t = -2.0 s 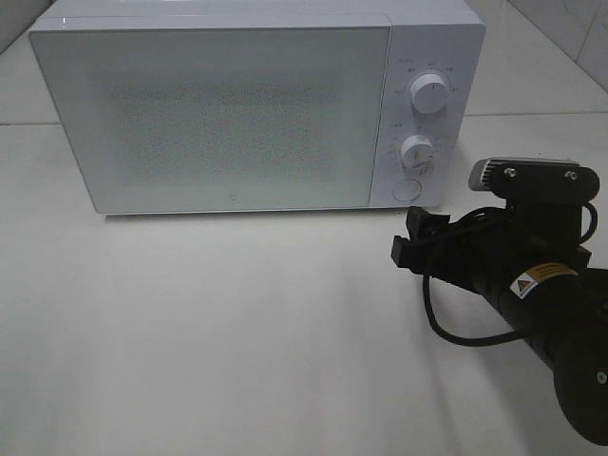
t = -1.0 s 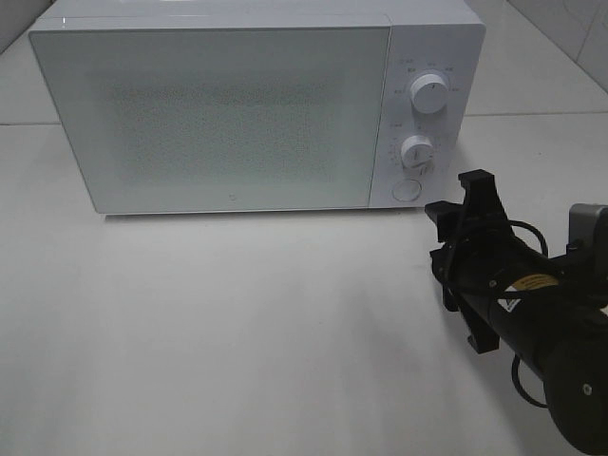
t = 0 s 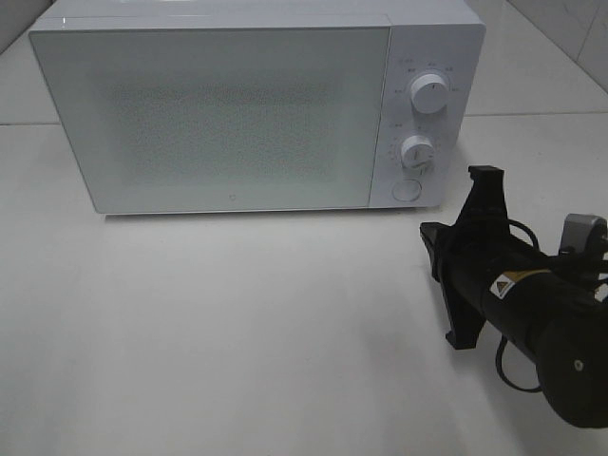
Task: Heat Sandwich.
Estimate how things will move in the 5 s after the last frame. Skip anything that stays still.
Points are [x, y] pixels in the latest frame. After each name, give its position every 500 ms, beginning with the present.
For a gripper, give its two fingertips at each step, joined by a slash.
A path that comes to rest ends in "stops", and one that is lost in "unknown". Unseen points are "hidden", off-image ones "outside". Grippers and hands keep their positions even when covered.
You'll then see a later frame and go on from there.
white microwave door: [221, 122] [221, 122] [221, 122] [221, 122] [221, 122] [221, 125] [187, 174] [157, 198] [129, 213] [118, 219] [118, 219]
right gripper: [435, 266]/[426, 229] [438, 226]/[427, 196] [427, 220]/[418, 193] [416, 214]/[409, 191] [408, 209]/[401, 189] [401, 207]/[397, 188] [400, 206]/[396, 188] [401, 206]/[397, 188] [401, 206]/[397, 188] [406, 208]/[400, 190] [402, 214]/[405, 198]

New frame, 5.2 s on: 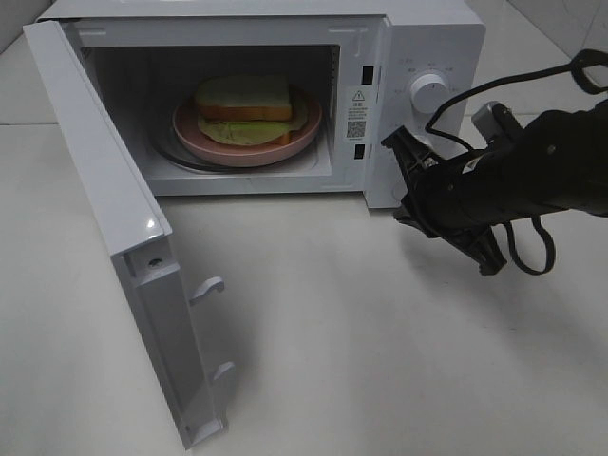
right gripper: [397, 217]/[408, 201] [415, 256]/[426, 237] [439, 274]/[451, 262] [457, 273]/[503, 287] [463, 284]/[518, 292] [468, 298]/[523, 290] [431, 274]/[481, 263] [366, 225]/[408, 217] [325, 200]/[359, 194] [290, 198]/[320, 190] [263, 192]/[291, 182]

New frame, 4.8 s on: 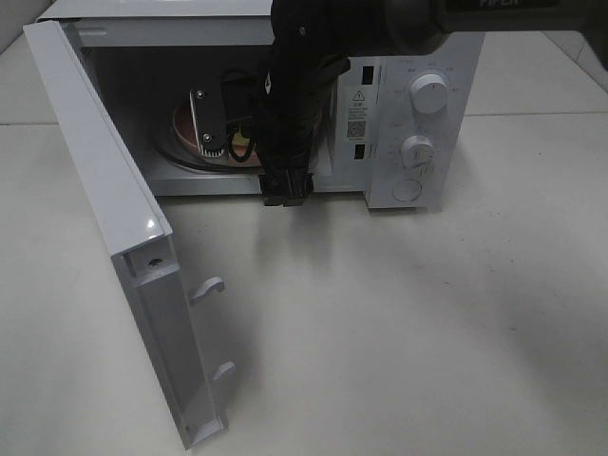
pink plate: [247, 127] [248, 128] [249, 128] [252, 128] [252, 128] [253, 128] [250, 137] [247, 142] [249, 160] [280, 178] [318, 195]
sandwich: [247, 110] [247, 111] [248, 111] [250, 111] [250, 111] [250, 111] [246, 120] [242, 122] [242, 138] [271, 153] [311, 167]
right gripper: [270, 197]/[296, 188] [265, 186]/[285, 173] [268, 176]/[275, 158] [271, 173]/[275, 159] [273, 171]/[276, 159] [275, 169]/[277, 159] [280, 175]/[283, 166] [284, 177]/[288, 167] [295, 193]/[299, 182] [336, 211]/[341, 200] [386, 229]/[390, 218]

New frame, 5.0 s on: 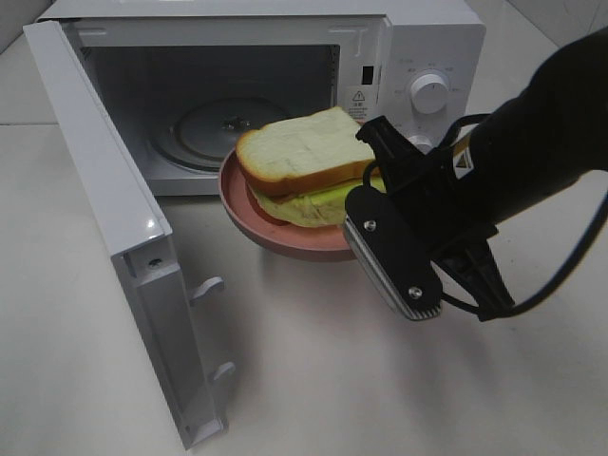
pink plate: [318, 195] [370, 219] [429, 238] [493, 241] [567, 232] hidden hidden [606, 242] hidden hidden hidden
sandwich: [311, 167] [364, 191] [426, 209] [491, 211] [566, 204] hidden hidden hidden hidden hidden hidden
right gripper: [386, 229]/[390, 218] [451, 260]/[455, 247] [518, 288]/[523, 273] [578, 294]/[583, 279] outside outside outside [602, 308]/[606, 294] [594, 304]/[602, 291] [589, 311]/[599, 298] [582, 321]/[595, 309]

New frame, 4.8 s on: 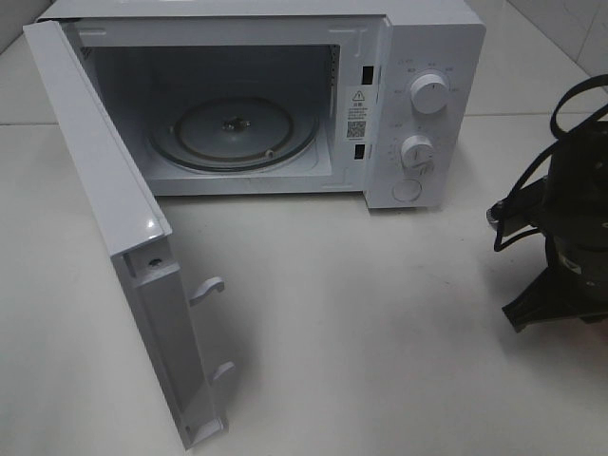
right gripper: [586, 314]/[597, 302] [577, 332]/[592, 319] [568, 339]/[599, 314] [580, 325]/[603, 305] [592, 311]/[606, 295] outside outside outside outside outside outside

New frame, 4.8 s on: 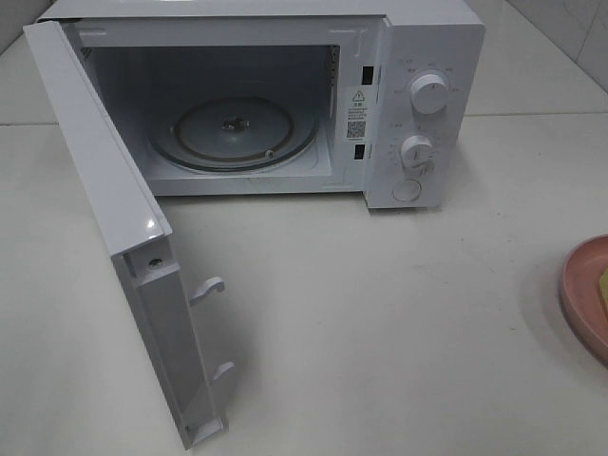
white microwave door: [118, 219] [118, 219] [118, 219] [118, 219] [118, 219] [118, 219] [118, 219] [118, 219] [184, 179] [216, 140] [221, 127]
left gripper: outside outside outside outside outside outside outside [48, 162]/[61, 224] [126, 151]/[138, 208] [191, 128]/[212, 175] [251, 104]/[282, 143]

